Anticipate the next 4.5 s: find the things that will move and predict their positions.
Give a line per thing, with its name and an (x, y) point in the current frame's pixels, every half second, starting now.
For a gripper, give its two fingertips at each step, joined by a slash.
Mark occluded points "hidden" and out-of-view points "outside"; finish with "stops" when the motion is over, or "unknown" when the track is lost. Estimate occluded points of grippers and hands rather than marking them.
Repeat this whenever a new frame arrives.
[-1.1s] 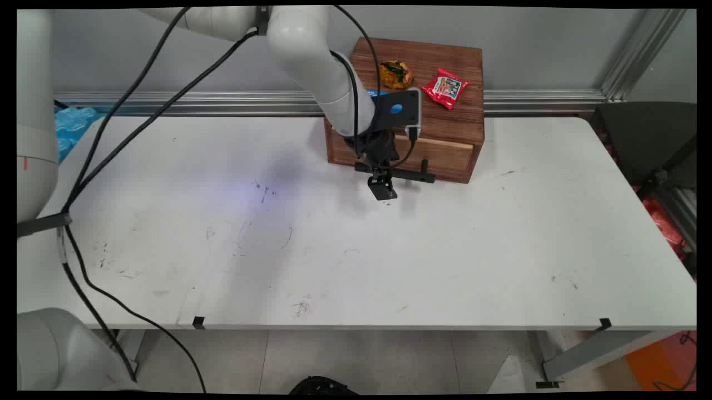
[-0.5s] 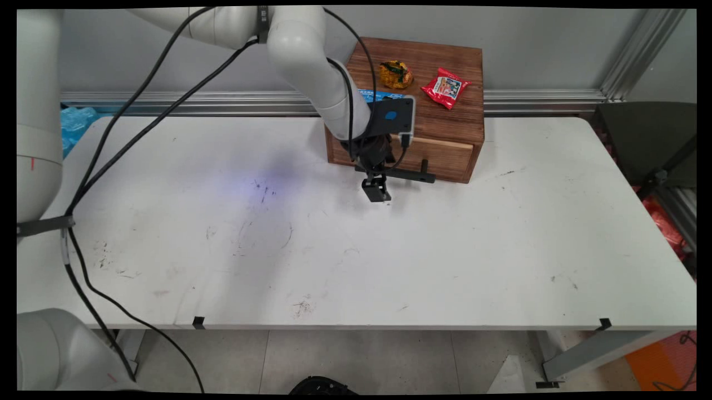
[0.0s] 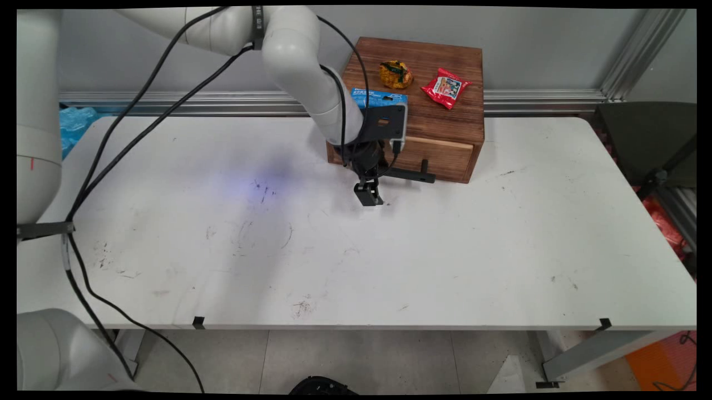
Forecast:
wooden drawer with black handle: (404, 132) (402, 138) (400, 150) (399, 162) (397, 172) (396, 182) (394, 191) (392, 198) (391, 206) (390, 212)
black robot gripper: (368, 173)/(372, 162) (364, 181)/(367, 170) (359, 196)/(363, 184) (356, 213)/(359, 202) (353, 228)/(356, 217) (349, 242)/(352, 230) (343, 254)/(346, 243) (339, 267)/(342, 256) (336, 279)/(340, 268) (333, 290)/(337, 279)

